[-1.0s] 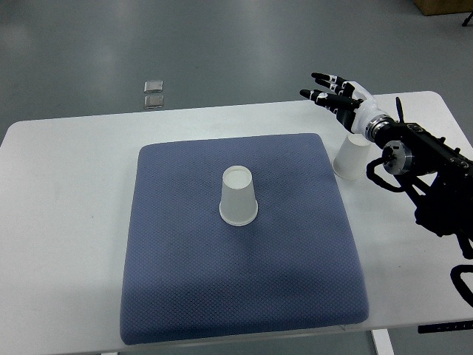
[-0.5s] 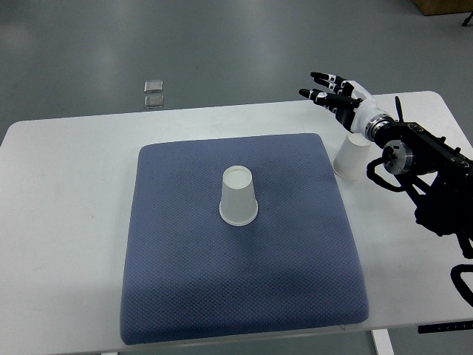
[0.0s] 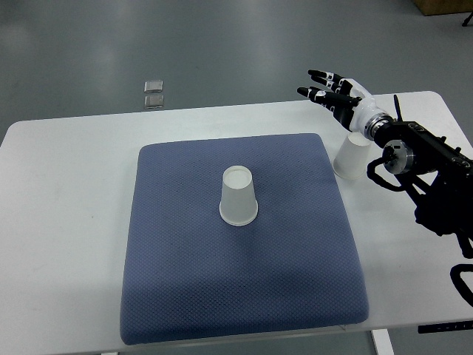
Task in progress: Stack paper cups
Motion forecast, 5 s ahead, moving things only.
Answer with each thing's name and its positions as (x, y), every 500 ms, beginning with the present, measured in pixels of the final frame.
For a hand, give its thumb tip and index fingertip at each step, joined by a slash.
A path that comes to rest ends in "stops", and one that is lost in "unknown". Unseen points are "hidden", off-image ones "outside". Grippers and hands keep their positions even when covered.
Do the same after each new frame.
white paper cup: (352, 155) (352, 155) (352, 155) (352, 155) (352, 155) (353, 155) (354, 155) (359, 143) (320, 103) (278, 105) (254, 137)
five-fingered robot hand: (313, 98)/(297, 90) (324, 88)/(308, 81) (328, 120)/(317, 95) (338, 143)/(326, 114) (352, 160)/(335, 134) (364, 158)/(346, 133) (364, 157)/(347, 134) (369, 143)/(353, 121) (333, 102)/(314, 77) (294, 102)/(270, 76) (269, 133)/(241, 111)

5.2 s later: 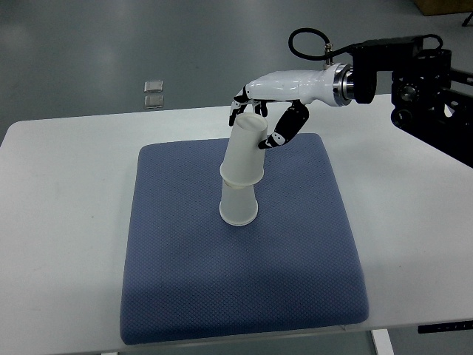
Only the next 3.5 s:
white paper cup: (244, 151) (244, 155) (242, 160) (243, 164) (244, 165) (241, 172) (239, 189) (239, 193)
five-fingered robot hand: (259, 146)/(230, 125) (258, 151)/(230, 130) (256, 156)/(227, 136) (256, 160)/(227, 140) (258, 161)/(229, 142) (260, 163)/(229, 144) (258, 160)/(229, 139) (300, 100)/(286, 94)

